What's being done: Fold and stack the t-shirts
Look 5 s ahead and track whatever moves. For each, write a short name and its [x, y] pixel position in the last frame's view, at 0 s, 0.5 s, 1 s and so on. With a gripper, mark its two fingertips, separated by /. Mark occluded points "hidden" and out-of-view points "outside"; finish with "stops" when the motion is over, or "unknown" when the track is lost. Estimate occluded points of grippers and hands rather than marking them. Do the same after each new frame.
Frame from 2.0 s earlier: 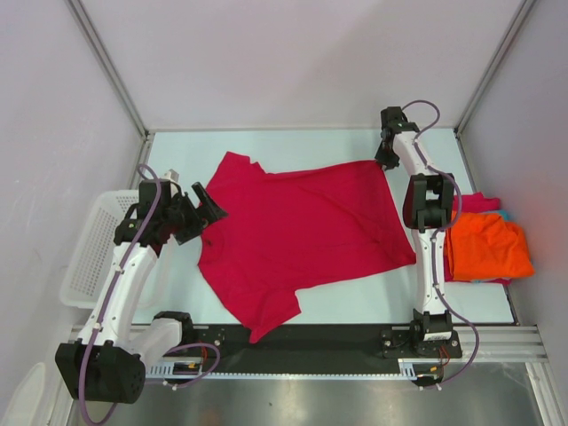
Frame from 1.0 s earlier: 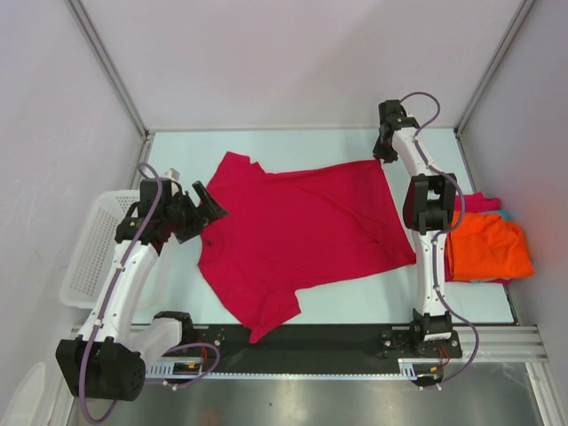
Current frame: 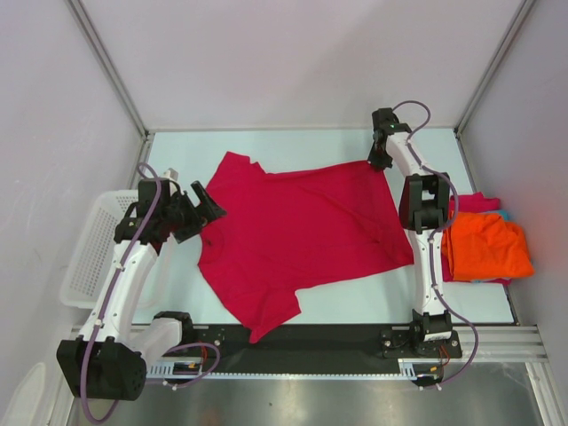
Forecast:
robot's right gripper: [377, 170]/[377, 170] [383, 157]/[383, 157] [385, 161]/[391, 162] [376, 162]/[382, 164] [377, 166]/[381, 167] [378, 162]/[382, 163] [377, 159]/[381, 160] [377, 159]/[381, 160] [377, 164]/[380, 165] [377, 166]/[377, 166] [386, 144]/[386, 144]

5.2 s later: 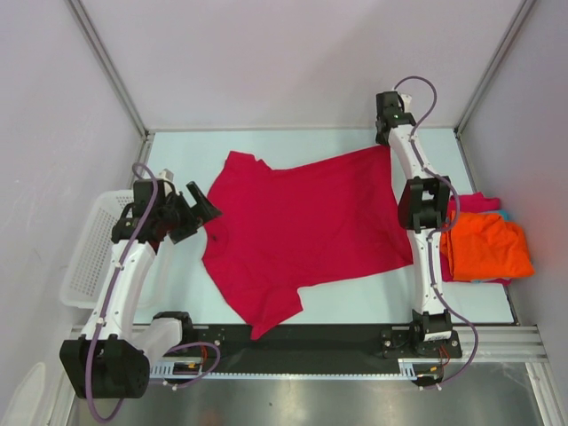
robot's left gripper: [196, 229]/[220, 213] [197, 231]/[220, 214] [203, 228]/[225, 211] [211, 248]/[231, 229] [210, 253]/[233, 235] [203, 247]/[226, 231] [207, 254]/[227, 241] [220, 247]/[220, 247] [208, 240]/[208, 240] [200, 231]/[200, 231] [194, 227]/[214, 210]
robot's right gripper: [391, 144]/[391, 144] [403, 158]/[403, 158] [393, 145]/[400, 146] [374, 150]/[381, 152] [350, 159]/[357, 160] [351, 155]/[358, 155] [360, 149]/[366, 150] [364, 149]/[368, 149] [365, 149]/[368, 149] [365, 149]/[368, 150] [365, 153]/[373, 154]

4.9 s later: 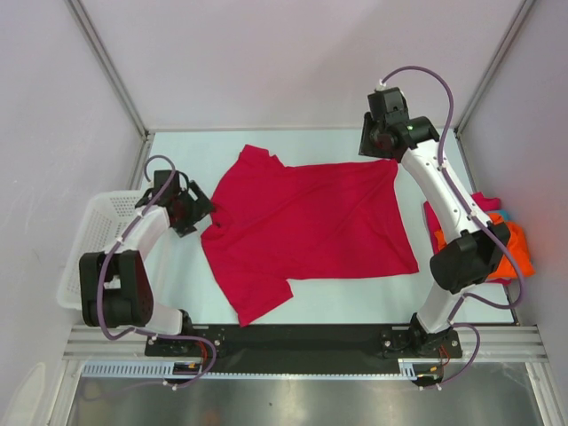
robot's left gripper: [195, 228]/[214, 211] [197, 191]/[218, 175] [215, 199]/[235, 186] [213, 194]/[233, 183] [220, 194]/[226, 190] [221, 192]/[221, 192] [210, 187]/[210, 187] [202, 191]/[218, 179] [218, 210]/[240, 202] [225, 259]/[248, 255] [235, 298]/[258, 295]
robot's right gripper: [365, 151]/[373, 152] [352, 167]/[359, 169] [354, 166]/[362, 167] [357, 165]/[364, 166] [359, 166]/[366, 167] [360, 165]/[366, 166] [361, 161]/[367, 162] [365, 177]/[372, 179] [373, 228]/[383, 236] [389, 227]/[397, 237] [405, 228]/[412, 240]

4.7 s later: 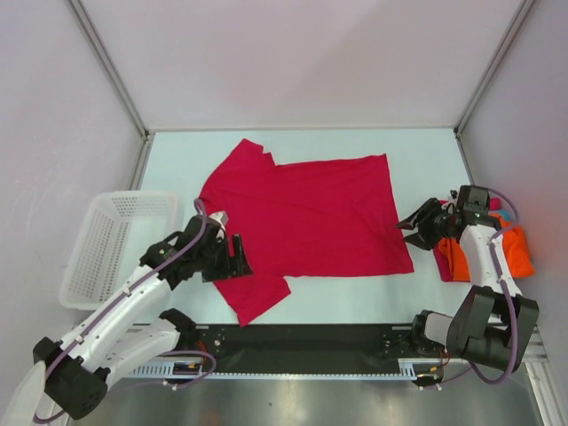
robot's left gripper: [228, 276]/[251, 272] [237, 307]/[259, 304] [236, 312]/[258, 307] [230, 317]/[252, 310] [239, 320]/[260, 312] [248, 314]/[256, 311] [250, 302]/[250, 302] [254, 268]/[254, 268] [243, 262]/[243, 262] [237, 256]/[237, 256] [233, 251]/[233, 251]
robot's right gripper: [396, 226]/[404, 237] [403, 230]/[410, 242] [402, 232]/[408, 244] [401, 234]/[408, 245] [403, 231]/[409, 243] [405, 233]/[411, 244] [407, 239]/[414, 250] [404, 251]/[413, 263] [400, 254]/[409, 265] [396, 260]/[406, 271] [395, 267]/[405, 277]

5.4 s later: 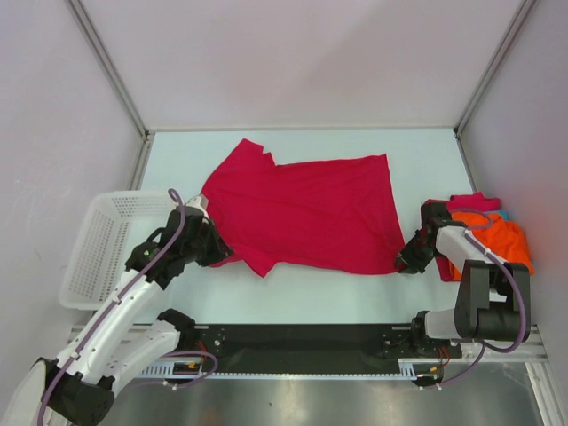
crimson t-shirt: [298, 212] [298, 209] [296, 206] [293, 203] stops
robot's left gripper: [231, 251]/[231, 251] [228, 251]/[228, 251] [223, 245]/[223, 245] [219, 234]/[219, 234] [214, 211]/[214, 211] [213, 219]/[232, 206] [209, 220]/[230, 207] [213, 236]/[234, 224] [230, 241]/[251, 230] [231, 224]/[252, 214] [234, 226]/[253, 216]
robot's right gripper: [396, 267]/[400, 270] [398, 260]/[398, 260] [408, 242]/[408, 242] [393, 227]/[393, 227] [380, 206]/[380, 206] [377, 204]/[381, 206] [370, 192]/[376, 196] [374, 189]/[381, 193] [377, 201]/[384, 204] [379, 203]/[386, 206] [381, 204]/[387, 207]

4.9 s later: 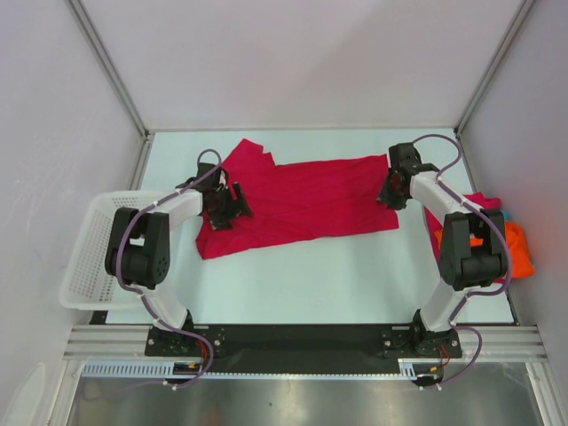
robot's left gripper: [233, 227]/[253, 216] [240, 221]/[247, 217] [242, 212]/[246, 210] [241, 200]/[245, 198] [239, 191]/[242, 189] [246, 209]/[250, 208] [235, 214]/[238, 212] [223, 169]/[244, 165] [215, 163]/[235, 157] [225, 201]/[245, 193] [229, 225]/[249, 217]
robot's right gripper: [381, 204]/[387, 207] [381, 207]/[384, 208] [381, 207]/[384, 208] [383, 207]/[386, 208] [385, 209]/[388, 210] [384, 215]/[387, 216] [391, 208]/[397, 211] [369, 171]/[375, 179] [360, 162]/[366, 169] [351, 191]/[359, 198] [357, 207]/[364, 212]

